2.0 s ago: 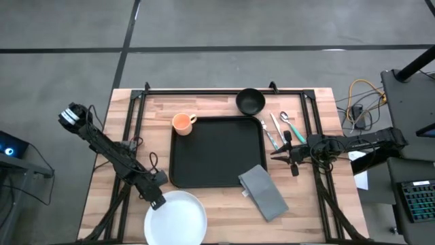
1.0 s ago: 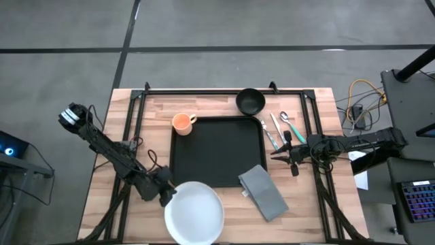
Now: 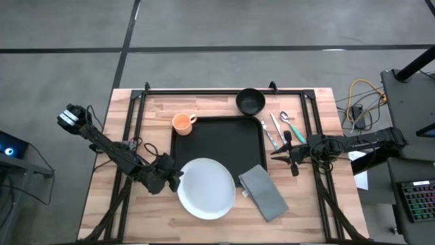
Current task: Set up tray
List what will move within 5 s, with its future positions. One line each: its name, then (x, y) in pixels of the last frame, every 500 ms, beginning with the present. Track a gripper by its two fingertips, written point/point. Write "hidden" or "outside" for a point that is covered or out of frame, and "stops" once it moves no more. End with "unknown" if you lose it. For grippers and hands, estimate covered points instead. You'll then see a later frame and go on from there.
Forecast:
white plate: (206, 189) (204, 180) (202, 172) (197, 170) (194, 167) (195, 161) (196, 159) (196, 159) (202, 158) stops
robot's left gripper: (184, 173)/(184, 173) (183, 162)/(183, 162) (178, 154)/(178, 154) (177, 151)/(177, 151) (175, 147)/(175, 147) (174, 143)/(174, 143) (175, 142)/(175, 143) (175, 143)/(175, 143) (174, 142)/(176, 144) (176, 144)/(179, 147) (184, 155)/(186, 159)

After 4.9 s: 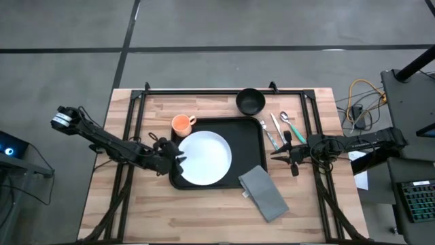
robot's left gripper: (184, 153)/(186, 157) (188, 162)/(190, 166) (186, 164)/(188, 168) (182, 168)/(183, 172) (177, 167)/(179, 172) (184, 169)/(185, 173) (199, 169)/(199, 174) (202, 166)/(201, 171) (188, 153)/(187, 158) (175, 149)/(174, 154) (166, 152)/(164, 157)

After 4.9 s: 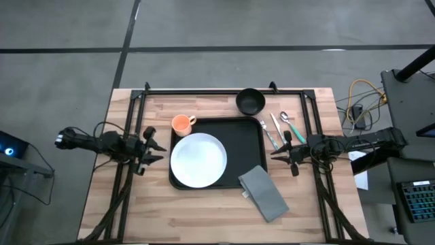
robot's left gripper: (167, 151)/(165, 156) (168, 155)/(166, 160) (169, 157)/(167, 162) (171, 159)/(170, 164) stops
robot's right gripper: (271, 158)/(270, 155) (271, 158)/(270, 155) (271, 158)/(270, 155) (271, 158)/(270, 155) (270, 154)/(269, 151) (272, 153)/(271, 150) (281, 141)/(281, 138) (273, 131)/(273, 127) (264, 121)/(267, 112) (258, 111)/(262, 100) (248, 115)/(250, 105)

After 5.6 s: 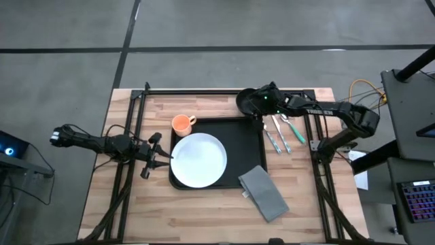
black bowl: (250, 101) (250, 101) (252, 100) (254, 97) (246, 105) (236, 116) (224, 127) (211, 139) (203, 150) (201, 152) (199, 154)
robot's right gripper: (245, 117)/(246, 108) (247, 118)/(249, 110) (249, 117)/(251, 111) (250, 110)/(250, 110) (242, 117)/(242, 116) (237, 132)/(237, 132) (230, 146)/(230, 146) (219, 154)/(219, 154) (211, 165)/(211, 165) (208, 172)/(208, 172) (209, 170)/(209, 170)

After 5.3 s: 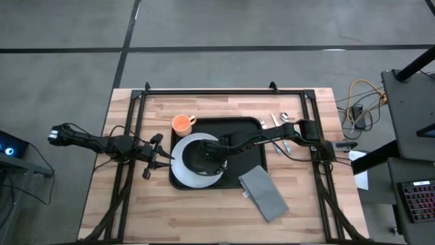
robot's right gripper: (209, 170)/(209, 170) (209, 171)/(207, 169) (209, 172)/(204, 166) (210, 171)/(205, 164) (220, 171)/(216, 163) (228, 170)/(225, 162) (232, 167)/(230, 159) (238, 161)/(239, 155) (247, 163)/(249, 158) (251, 177)/(253, 172) (267, 185)/(270, 181)

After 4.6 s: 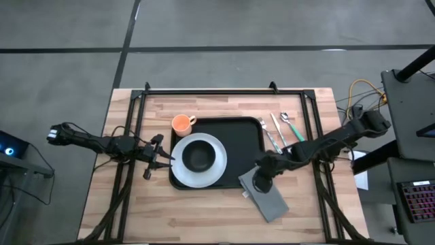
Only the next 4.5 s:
robot's right gripper: (253, 179)/(255, 175) (268, 186)/(271, 182) (272, 189)/(274, 186) (270, 190)/(272, 187) (270, 190)/(272, 187) (270, 187)/(273, 183) (269, 188)/(272, 184) (268, 189)/(270, 185) (265, 193)/(266, 190) (264, 194)/(264, 194)

